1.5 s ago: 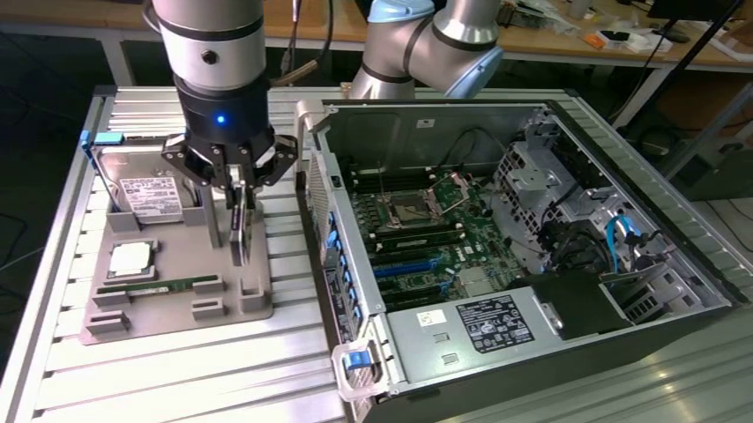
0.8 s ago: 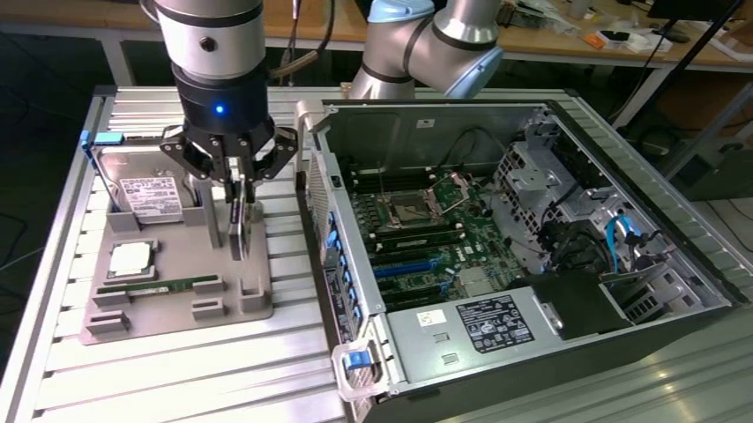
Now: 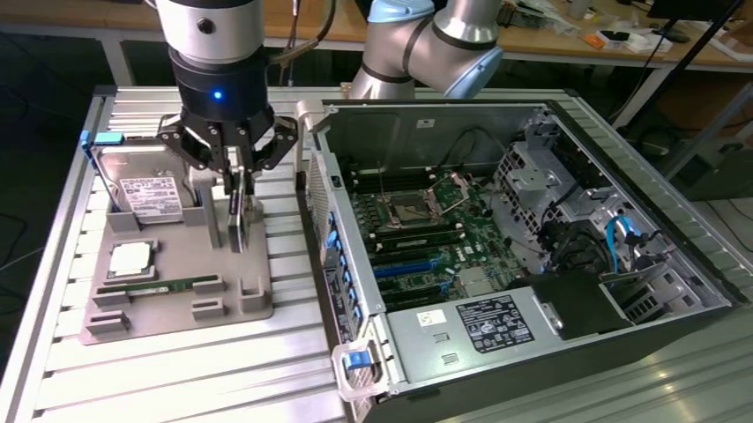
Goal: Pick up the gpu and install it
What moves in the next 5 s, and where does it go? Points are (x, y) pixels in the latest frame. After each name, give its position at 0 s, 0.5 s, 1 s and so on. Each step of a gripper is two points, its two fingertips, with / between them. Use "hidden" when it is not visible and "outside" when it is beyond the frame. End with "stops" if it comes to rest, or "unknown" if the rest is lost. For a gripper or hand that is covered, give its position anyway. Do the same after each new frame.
graphics card: (239, 208) (238, 202) (238, 195) (237, 188) (237, 181) (237, 174) (236, 167) (235, 159) (234, 148) (233, 136) (232, 125)
gripper: (251, 184)/(236, 184) (251, 179)/(235, 179) (250, 170)/(234, 171) (249, 163)/(233, 163) (248, 157)/(232, 157) (247, 149)/(231, 150) (247, 143)/(230, 143) (245, 132)/(229, 132) (244, 122)/(227, 122) (243, 113)/(226, 112) (242, 102)/(224, 102)

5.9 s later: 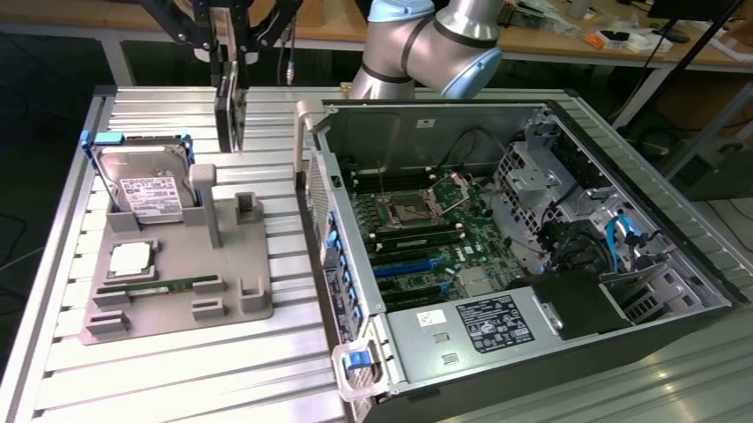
graphics card: (232, 103) (234, 102) (236, 101) (239, 100) (240, 96) (241, 89) (245, 89) (256, 89) (269, 89) (284, 90) (300, 90)
gripper: (242, 81)/(223, 80) (249, 81)/(231, 81) (252, 82)/(233, 81) (252, 80)/(233, 79) (250, 68)/(232, 67) (251, 66)/(232, 65) (257, 66)/(238, 65) (267, 66)/(248, 65) (277, 66)/(259, 66) (293, 66)/(276, 66) (311, 66)/(294, 66)

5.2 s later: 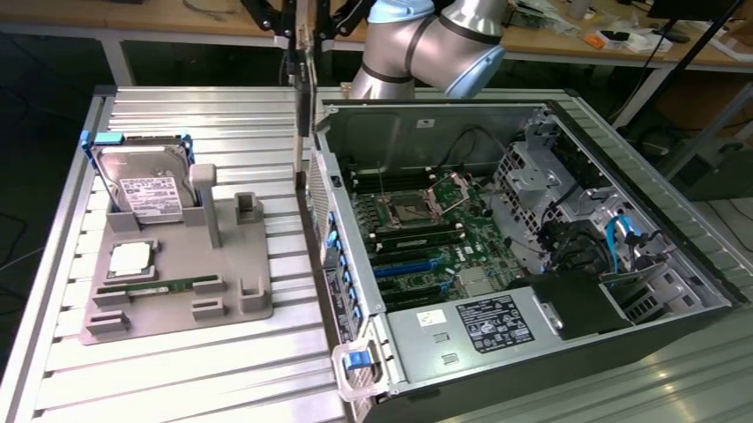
graphics card: (306, 90) (324, 91) (344, 92) (364, 92) (382, 91) (399, 90) (414, 90) (430, 90) (446, 89) (453, 89) (453, 89)
gripper: (319, 66)/(302, 66) (336, 67)/(319, 66) (356, 67)/(339, 66) (373, 67)/(357, 67) (390, 67)/(375, 67) (409, 68)/(394, 67) (426, 68)/(410, 68) (442, 68)/(427, 68) (461, 69)/(447, 68) stops

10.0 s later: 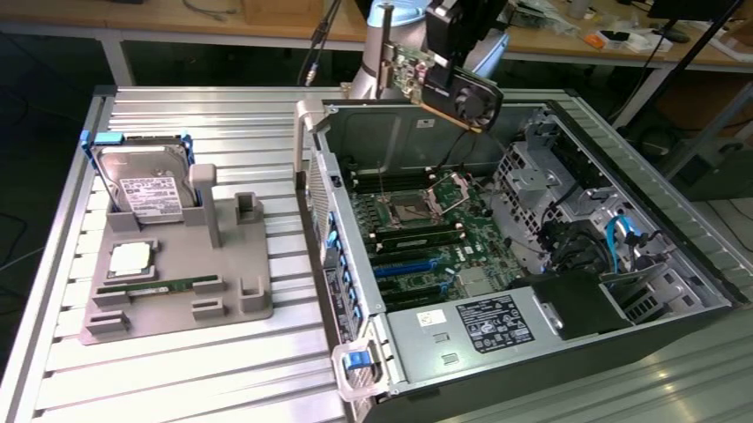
gripper: (450, 68)/(443, 74) (448, 69)/(442, 75) (446, 69)/(441, 76) (446, 69)/(442, 77) (451, 69)/(448, 77) (458, 69)/(455, 76) (458, 69)/(455, 77) stops

